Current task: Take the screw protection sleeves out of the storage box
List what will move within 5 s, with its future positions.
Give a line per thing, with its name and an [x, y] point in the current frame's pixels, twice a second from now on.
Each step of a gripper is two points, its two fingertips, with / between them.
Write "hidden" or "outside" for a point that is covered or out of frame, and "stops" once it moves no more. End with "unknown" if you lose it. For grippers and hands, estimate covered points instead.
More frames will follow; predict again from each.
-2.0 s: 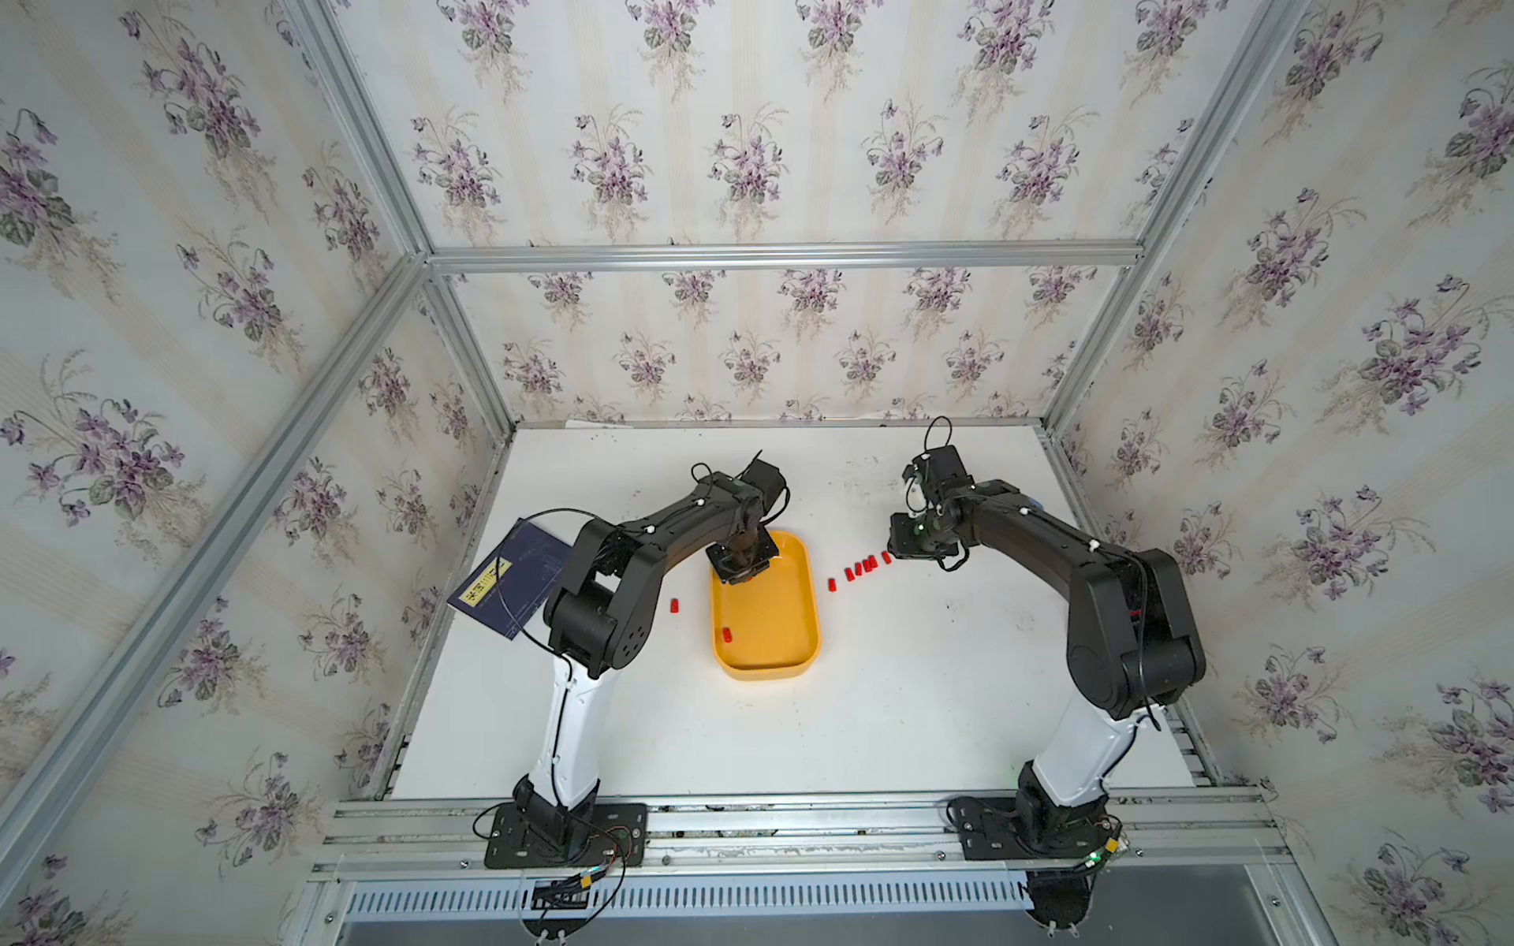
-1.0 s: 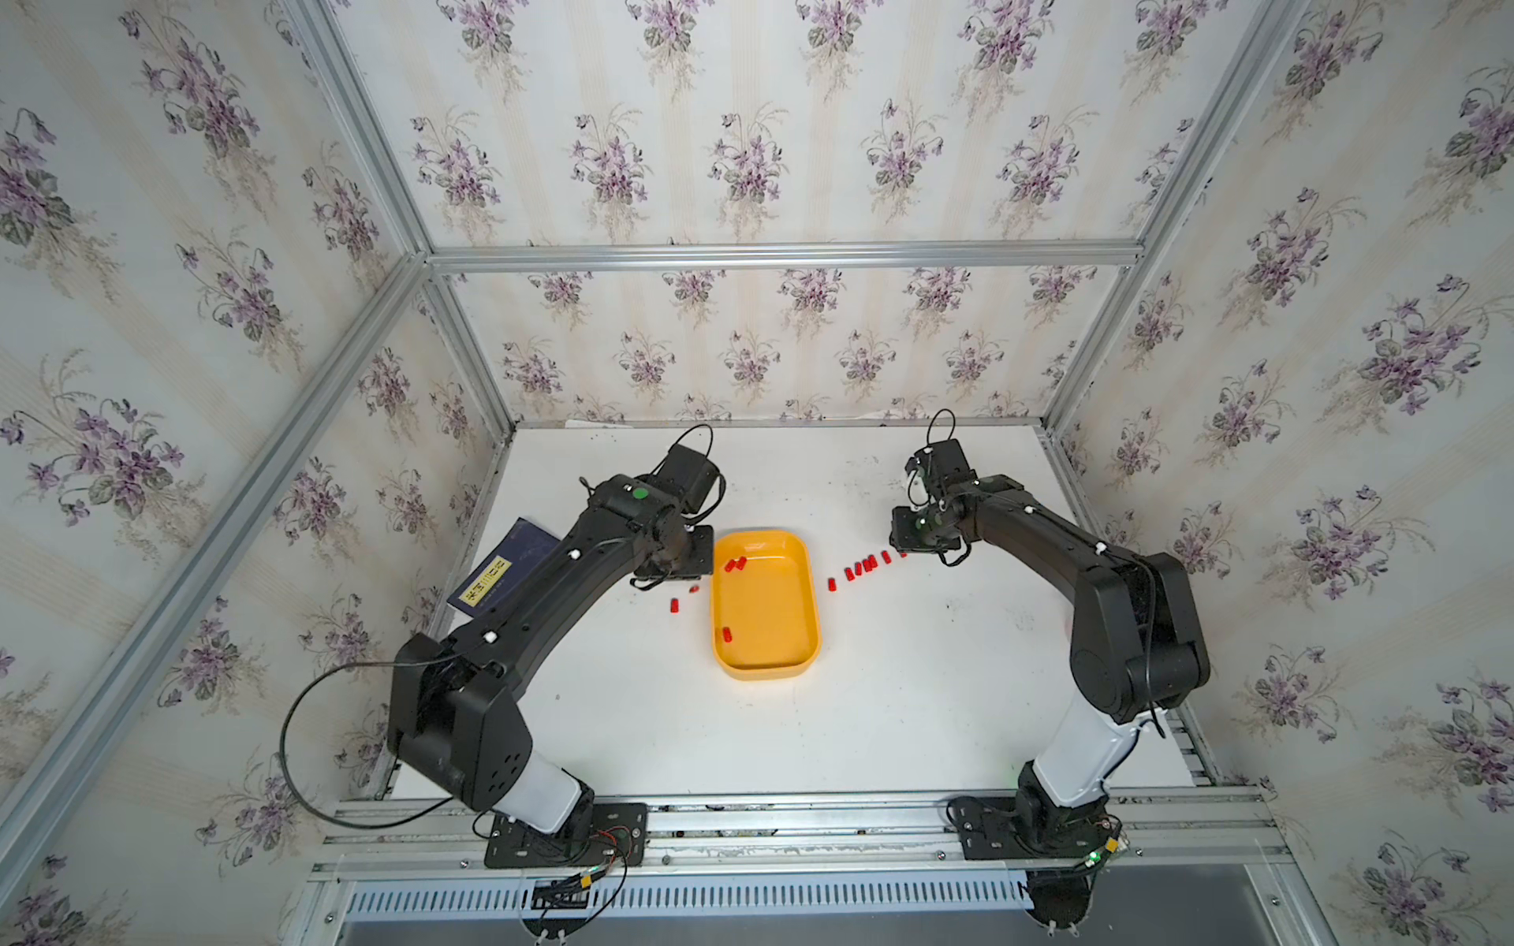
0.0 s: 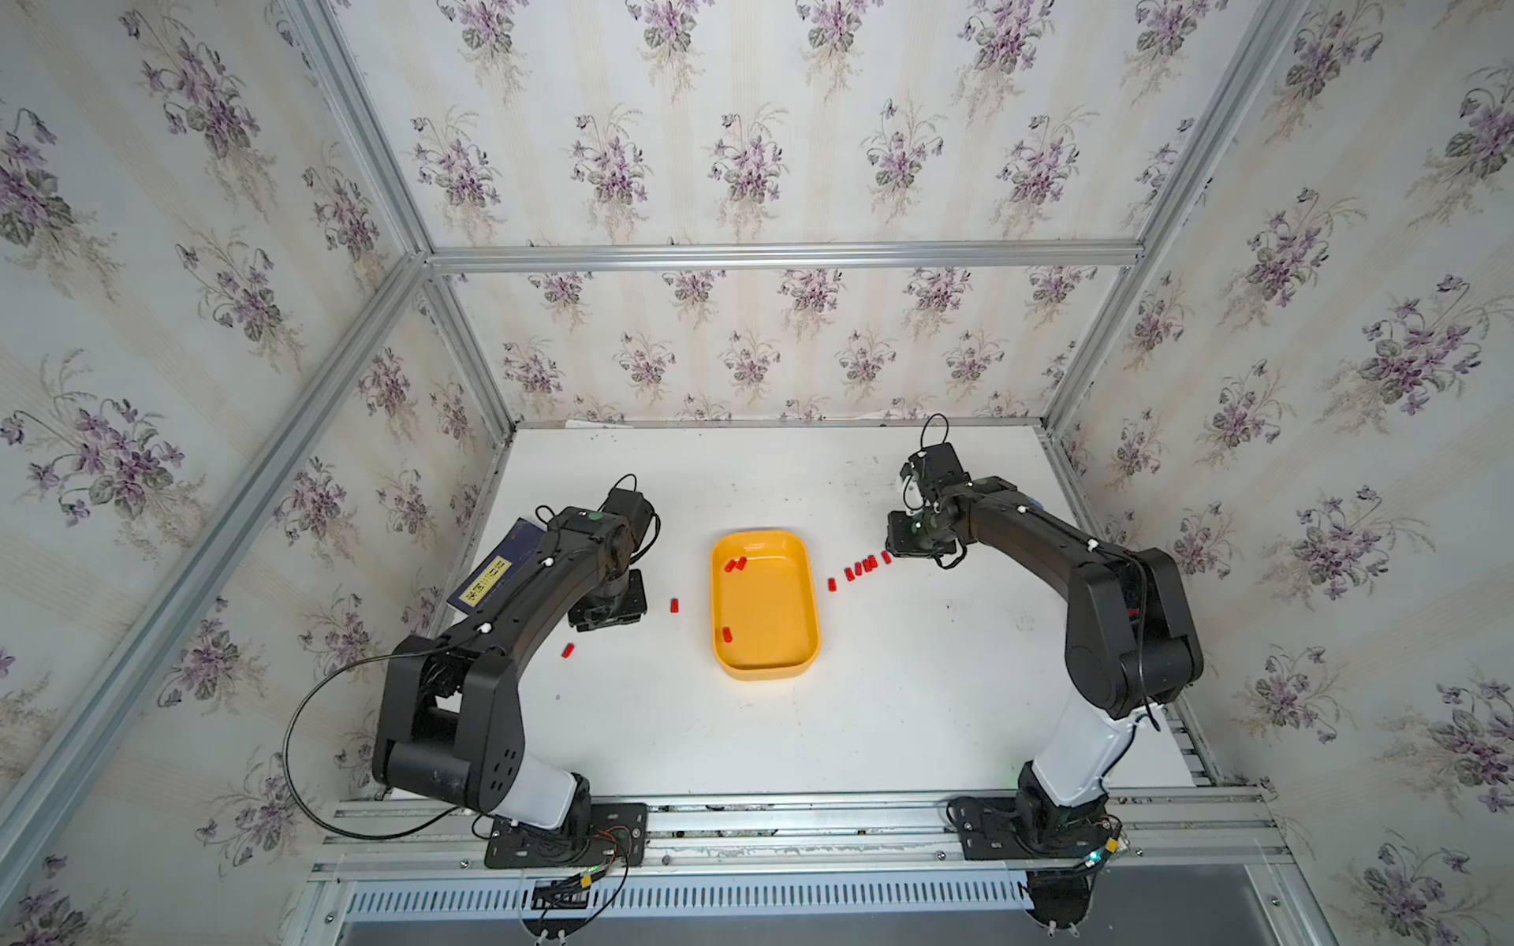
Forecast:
red sleeve: [568, 650] [546, 642] [524, 641] hidden hidden hidden hidden hidden hidden hidden [537, 634]
robot's left gripper: [596, 626]/[621, 621] [562, 623]/[587, 614] [538, 642]/[567, 633] [522, 685]/[549, 676] [516, 647]/[536, 639] [507, 644]/[524, 639] [512, 648]/[533, 642] [509, 637]/[530, 631] [514, 634]/[528, 631] [523, 640]/[532, 638] [536, 631]/[542, 629]
robot's right gripper: [886, 547]/[903, 547] [881, 545]/[897, 546] [872, 537]/[888, 538] [861, 533]/[876, 533] stops

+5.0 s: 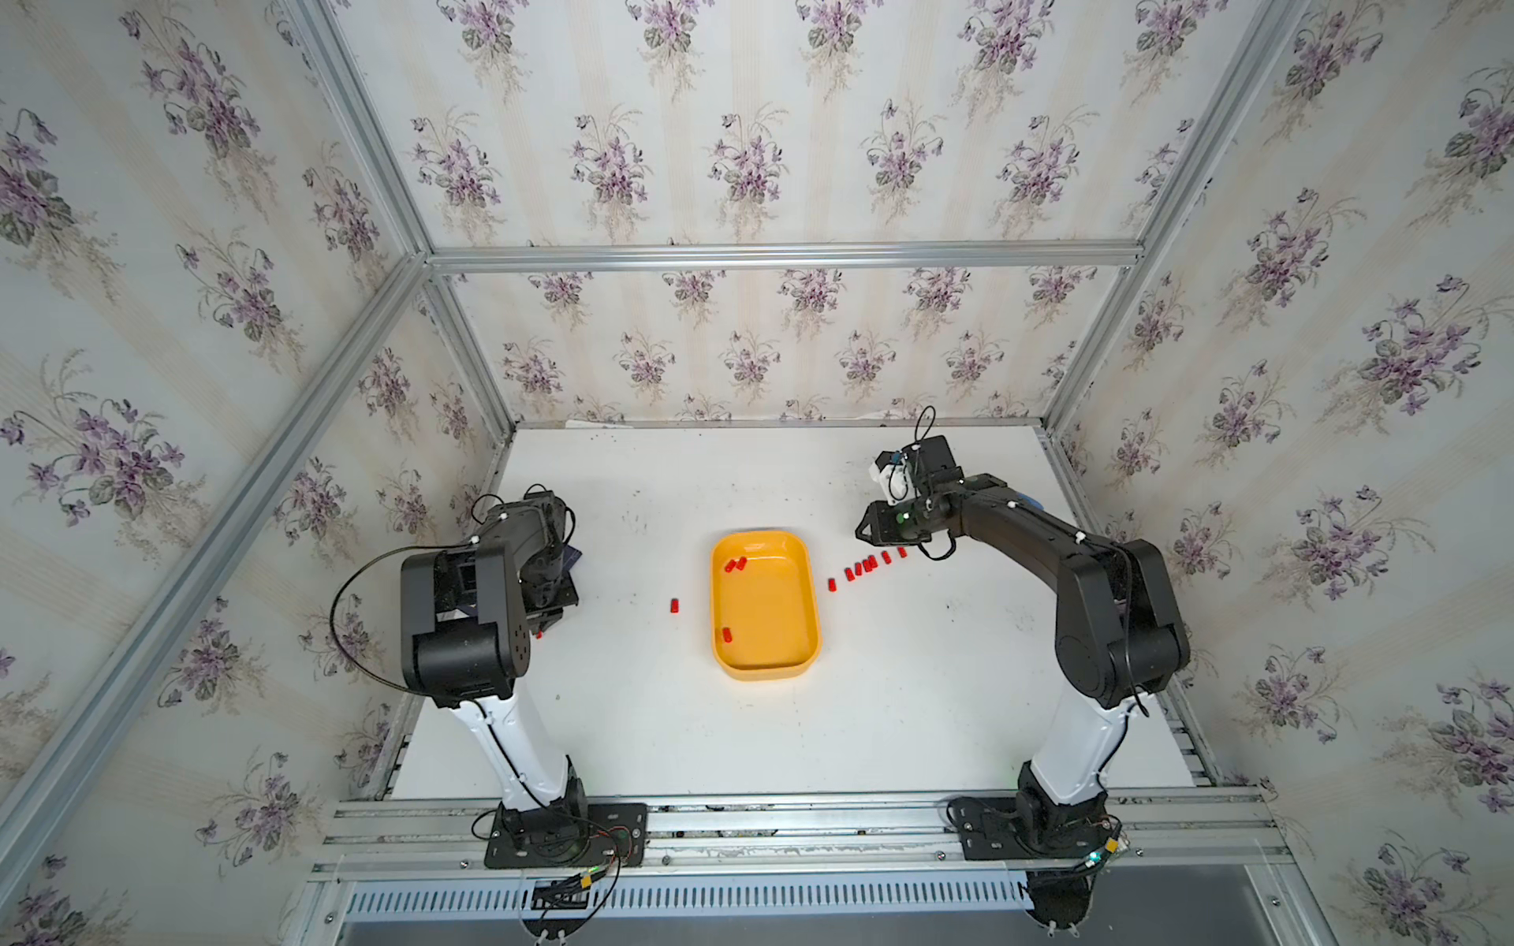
red sleeve: [537, 634] [614, 583] [648, 591] [660, 601] stops
robot's left gripper: [536, 631]/[542, 629] [620, 568]/[627, 567] [652, 589]/[658, 589] [656, 602]/[664, 602] [650, 606]/[667, 605] [650, 564]/[672, 560] [689, 556]/[710, 553] [705, 570]/[710, 569] [721, 579]/[725, 578] stops
robot's right gripper: [857, 534]/[872, 534] [858, 533]/[874, 533] [859, 535]/[874, 534] [859, 535]/[874, 535] [860, 535]/[875, 535] [861, 533]/[876, 533] [806, 513]/[820, 513] [730, 551]/[744, 556] [742, 554]/[756, 558] [755, 559]/[769, 563] [759, 565]/[773, 568]

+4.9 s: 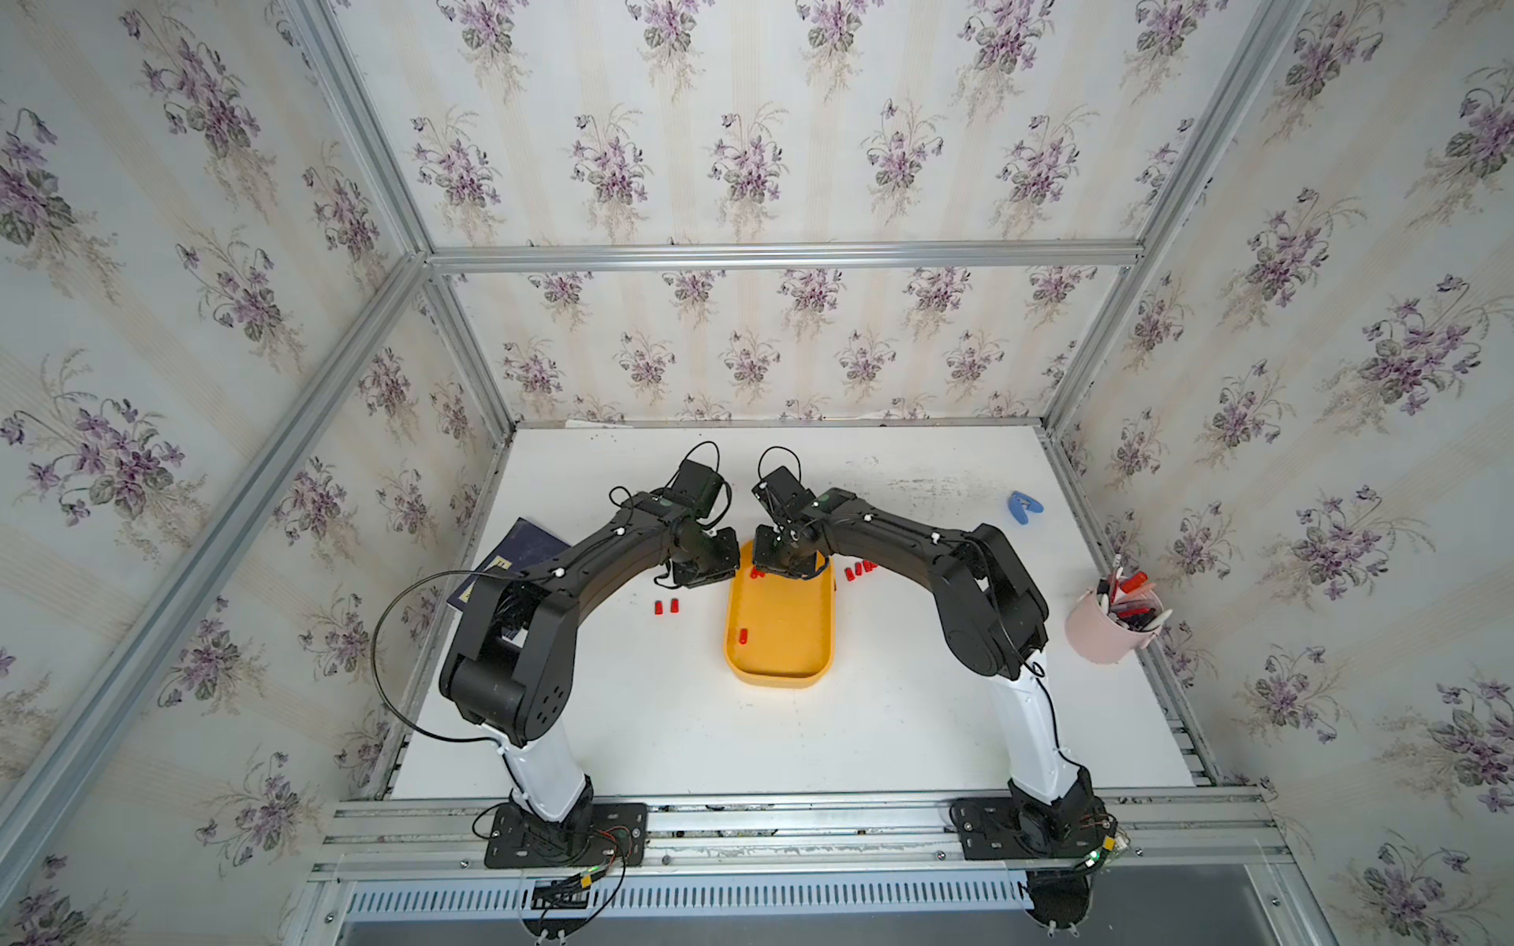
red sleeve: [764, 570] [764, 570] [764, 570] hidden hidden hidden hidden hidden [878, 561] stops
robot's left gripper: [729, 575]/[734, 573] [733, 576]/[738, 575] [734, 575]/[739, 574] [735, 567]/[741, 565] [728, 563]/[734, 561] [720, 567]/[726, 565] [719, 570]/[725, 568] [718, 570]/[724, 568] [718, 569]/[724, 567] [718, 565]/[731, 562] [753, 558]/[769, 560]
robot's right gripper: [759, 565]/[773, 568] [759, 564]/[770, 567] [764, 566]/[770, 567] [774, 530]/[779, 531] [878, 523]/[884, 523] [896, 534]/[901, 533] [892, 548]/[896, 547] [890, 553]/[900, 550] [889, 546]/[901, 543] [898, 527]/[911, 525] [903, 511]/[916, 512]

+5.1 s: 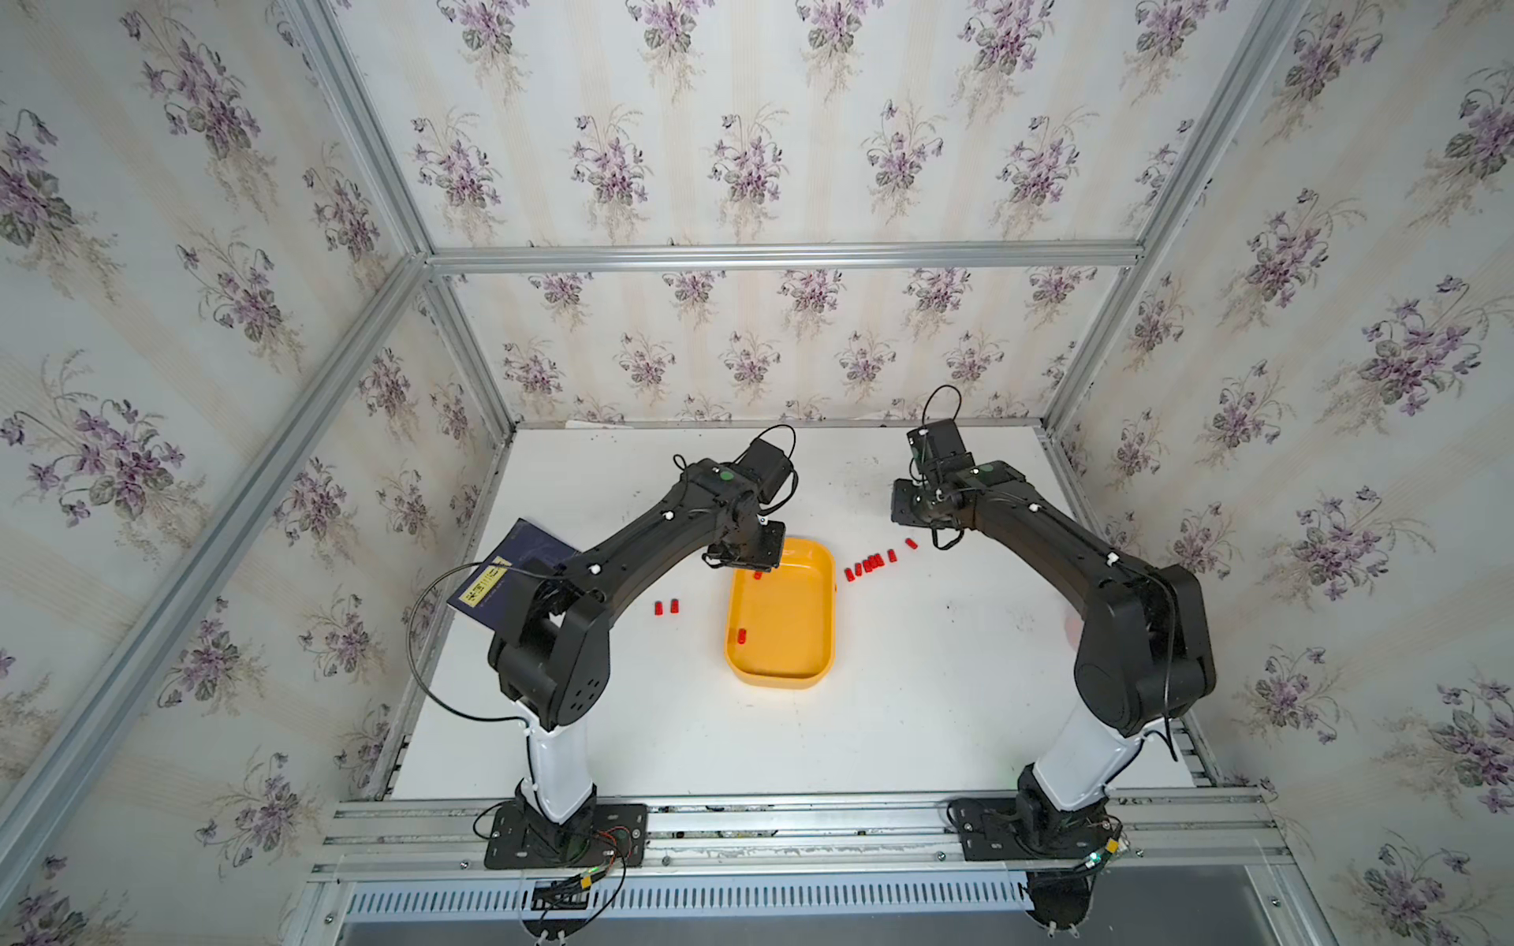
red sleeve: [757, 572] hidden hidden hidden hidden hidden hidden hidden hidden [769, 613] [769, 613]
robot's left gripper: [752, 561]/[769, 563] [751, 576]/[764, 578] [750, 571]/[764, 573] [751, 566]/[764, 568] [754, 573]/[759, 574] [767, 574]/[773, 577] [768, 589]/[774, 596] [775, 596]/[782, 608] [737, 539]/[758, 552] [671, 541]/[698, 546] [658, 543]/[685, 547]
robot's right gripper: [902, 508]/[915, 509] [894, 505]/[908, 506] [890, 505]/[904, 506] [889, 508]/[902, 508] [890, 510]/[903, 511] [893, 507]/[906, 507] [896, 507]/[910, 508] [897, 508]/[911, 509] [879, 494]/[894, 492] [787, 551]/[795, 538] [770, 606]/[772, 588]

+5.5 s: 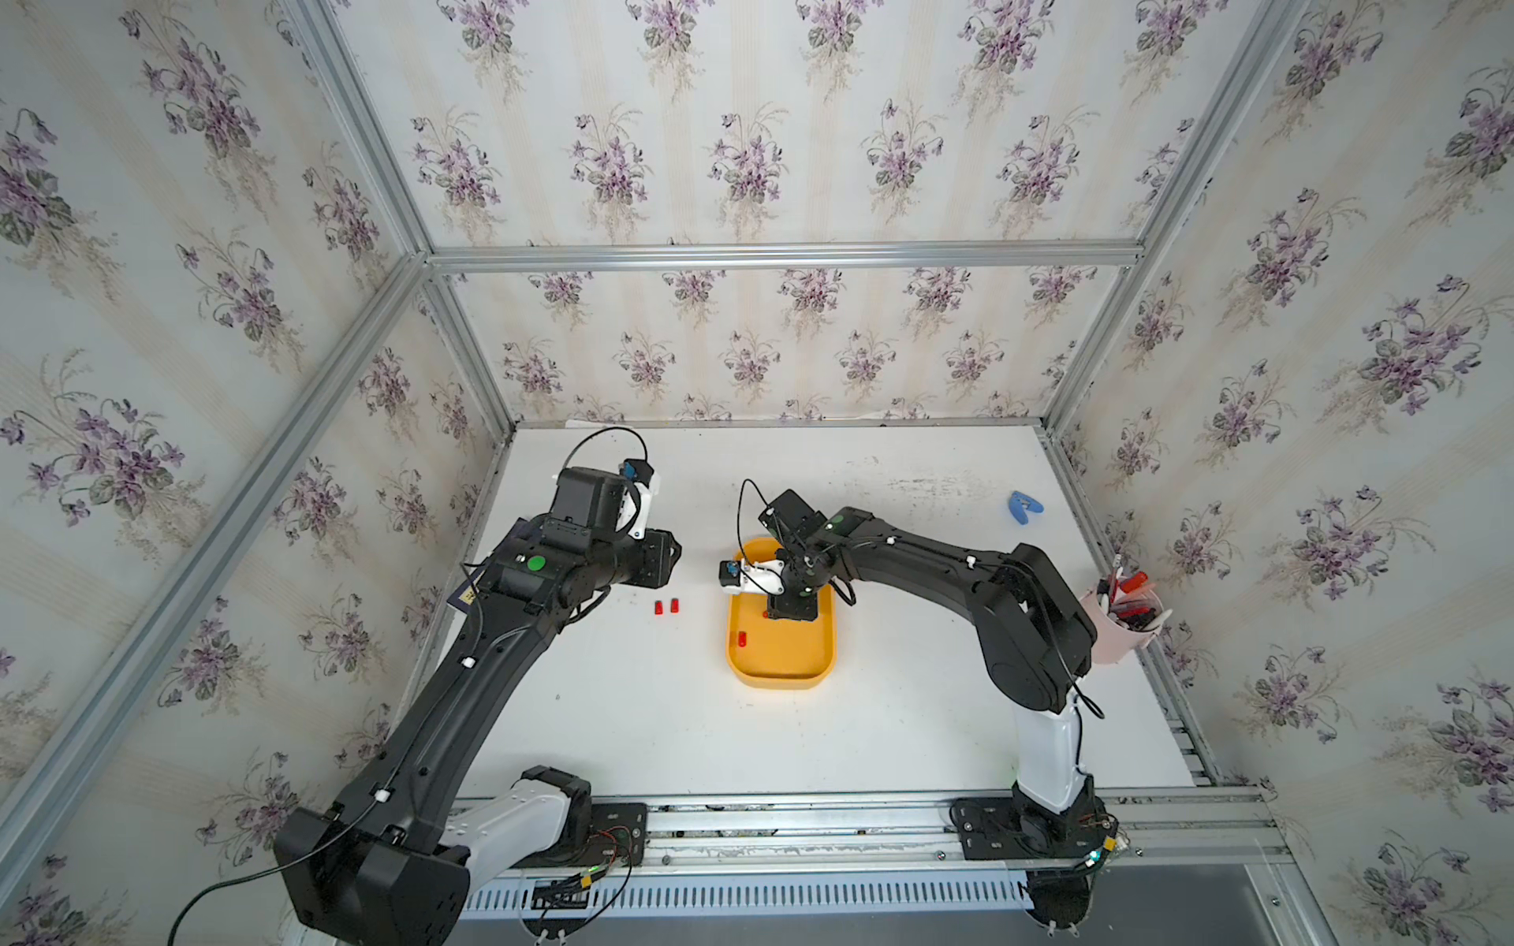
robot's right gripper: [771, 617]/[771, 598] [770, 619]/[769, 601] [768, 619]/[768, 605] [765, 615]/[765, 610] [764, 570]/[765, 567] [827, 529]/[830, 527] [854, 553]/[858, 552] [854, 589]/[858, 587] [849, 594]/[854, 592] [847, 591]/[857, 587] [850, 577]/[860, 573]

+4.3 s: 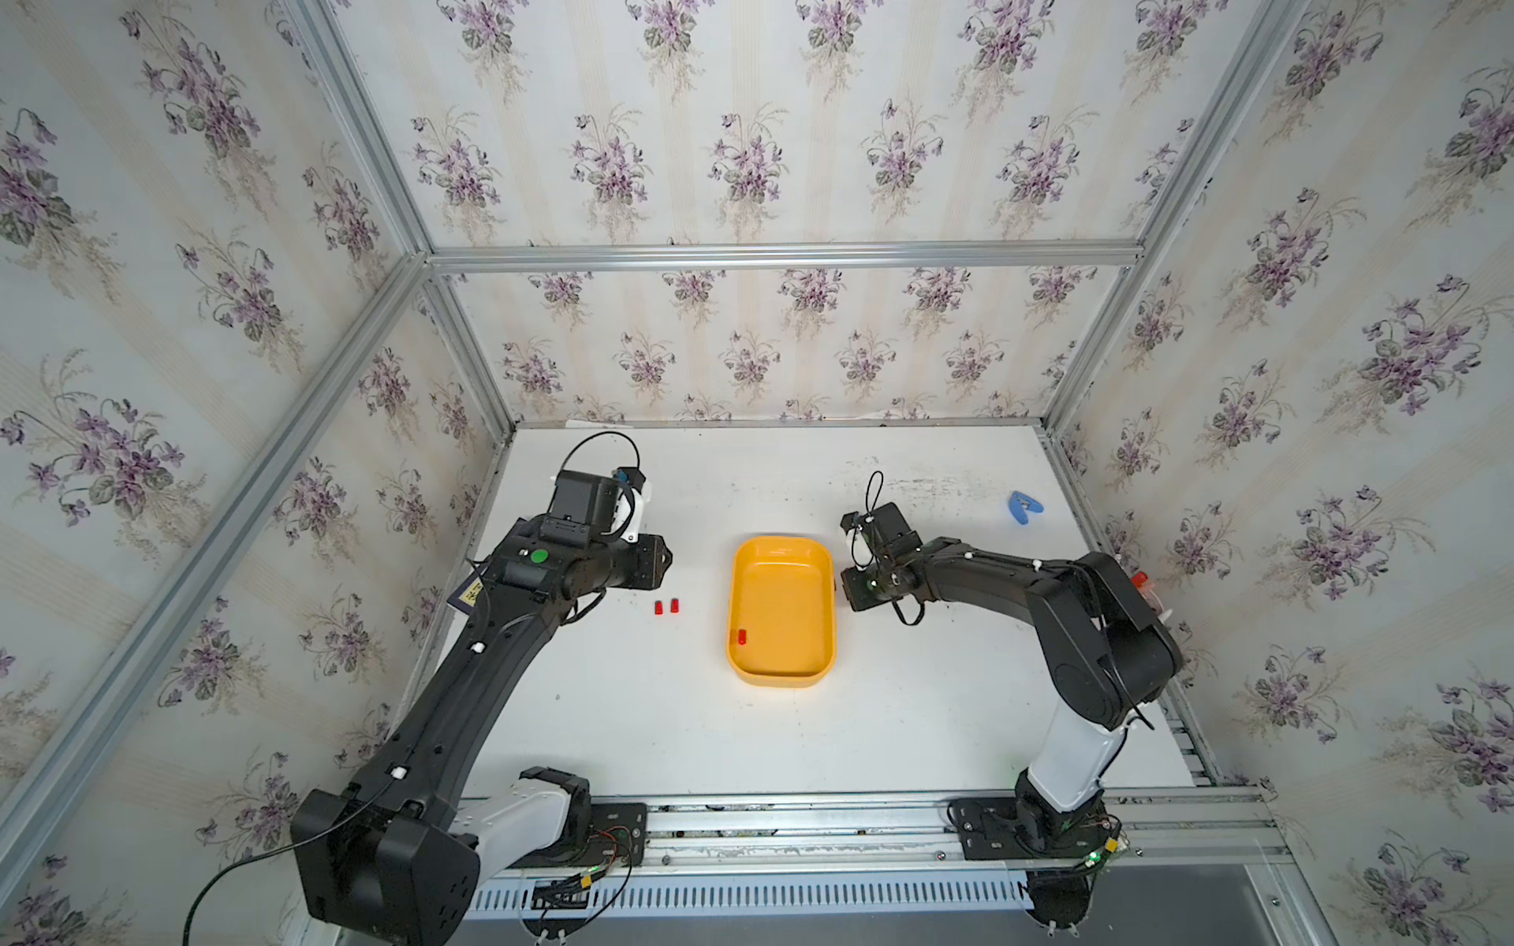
red sleeve: [740, 636] [740, 636] [740, 636] [740, 636] [740, 636] [740, 636] [737, 634] [734, 632] [762, 653] [792, 639] [798, 628]
robot's left gripper: [647, 556]/[671, 558] [647, 556]/[671, 558] [651, 562]/[675, 563] [682, 600]/[704, 600] [696, 618]/[713, 617] [713, 610]/[732, 608] [728, 608]/[732, 608] [730, 598]/[733, 598] [722, 615]/[724, 615] [720, 628]/[722, 628] [716, 628]/[719, 628]
robot's right gripper: [847, 592]/[855, 590] [847, 582]/[857, 579] [854, 551]/[865, 548] [775, 602]/[788, 600] [754, 638]/[768, 636] [759, 616]/[774, 615] [775, 604]/[790, 603] stops

